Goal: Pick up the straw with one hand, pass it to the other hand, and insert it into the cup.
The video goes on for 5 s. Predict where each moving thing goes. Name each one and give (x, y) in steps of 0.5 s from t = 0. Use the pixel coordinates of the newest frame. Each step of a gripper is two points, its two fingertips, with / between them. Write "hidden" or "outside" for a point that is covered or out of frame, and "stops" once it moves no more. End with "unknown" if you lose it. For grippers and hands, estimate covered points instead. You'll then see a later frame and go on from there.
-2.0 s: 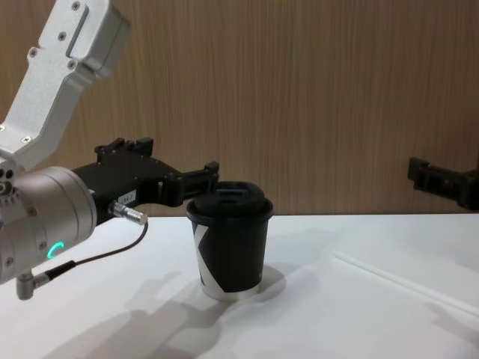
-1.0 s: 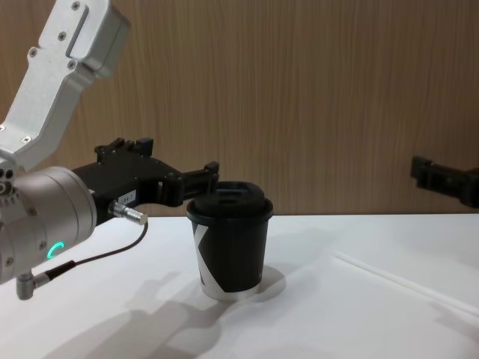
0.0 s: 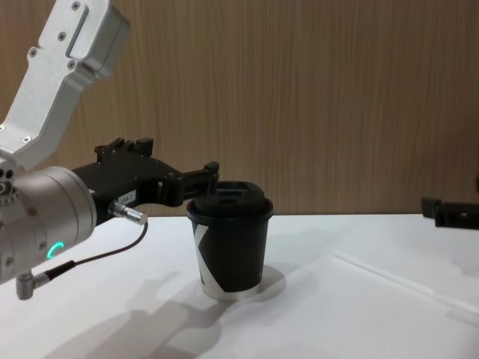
white straw: (414, 286) (414, 286) (414, 286) (414, 286) (414, 286) (414, 286) (414, 286) (418, 285) (418, 286) (410, 223) (402, 129)
right gripper: (427, 208)/(478, 187) (429, 242)/(477, 217) (429, 257)/(473, 234) (430, 273)/(470, 250) (429, 289)/(469, 262) (427, 294)/(463, 269) (437, 293)/(458, 277) (448, 295)/(455, 289) (450, 297)/(455, 292) (440, 235)/(444, 231) (426, 140)/(431, 139)

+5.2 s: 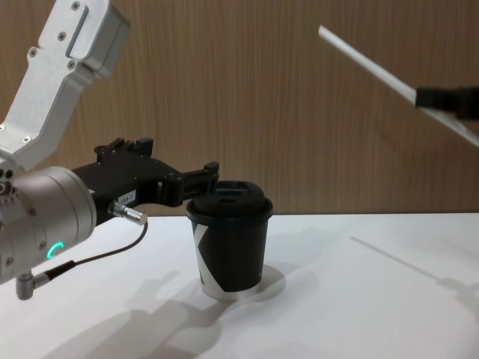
white straw: (400, 87) (367, 25) (342, 24) (329, 29) (325, 31) stops
left gripper: (214, 171)/(148, 147) (214, 171)/(148, 147) (214, 171)/(148, 147) (220, 153)/(154, 132) (244, 101)/(177, 87) (276, 35)/(208, 29) (300, 0)/(233, 0) (305, 0)/(242, 0) (316, 0)/(254, 0) (327, 0)/(266, 0) (329, 0)/(268, 0)
right gripper: (421, 98)/(426, 99) (384, 34)/(389, 38) (356, 33)/(361, 38) (343, 37)/(348, 43) (340, 39)/(345, 45) stops

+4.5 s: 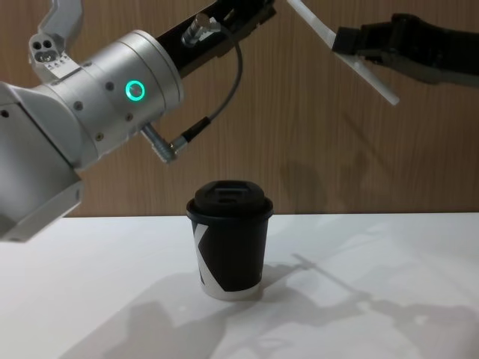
white straw: (324, 31) (324, 31) (324, 31) (324, 31) (324, 31) (322, 34) (317, 39) (301, 48) (278, 54) (243, 54) (219, 57)
left gripper: (327, 0)/(266, 0) (329, 0)/(268, 0) (332, 0)/(271, 0) (334, 0)/(273, 0) (307, 0)/(284, 0) (296, 0)/(285, 0) (288, 0)/(283, 0) (279, 0)/(273, 0) (266, 0)/(259, 0) (244, 0)/(237, 0) (228, 2)/(221, 2)
right gripper: (338, 40)/(344, 46) (338, 40)/(344, 46) (338, 40)/(344, 46) (338, 40)/(344, 46) (338, 40)/(344, 46) (337, 40)/(343, 46) (334, 38)/(344, 47) (322, 31)/(350, 52) (314, 26)/(354, 55) stops

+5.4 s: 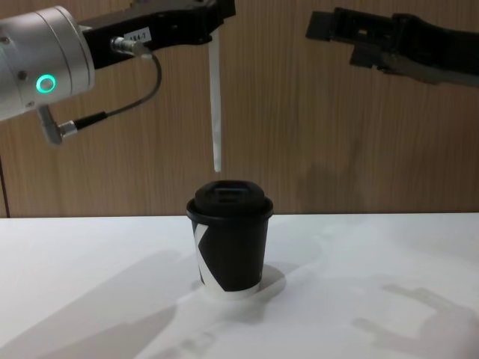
white straw: (215, 67) (214, 76) (213, 85) (217, 88) (221, 89) (223, 92) (223, 98) (223, 115) (226, 144) (229, 173) (231, 184)
left gripper: (228, 7)/(221, 7) (227, 21)/(220, 20) (226, 34)/(219, 34) (231, 38)/(223, 37) (234, 39)/(226, 38) (236, 40)/(228, 39) (236, 46)/(229, 46) (239, 57)/(225, 55) (246, 69)/(217, 66) (254, 81)/(208, 77) (254, 92)/(198, 85)
right gripper: (313, 25)/(356, 55) (313, 25)/(356, 55) (313, 25)/(356, 55) (313, 25)/(356, 55) (313, 25)/(356, 55) (313, 25)/(356, 55) (313, 25)/(356, 55) (313, 25)/(357, 55) (314, 25)/(357, 55) (315, 25)/(358, 55) (326, 36)/(370, 65)

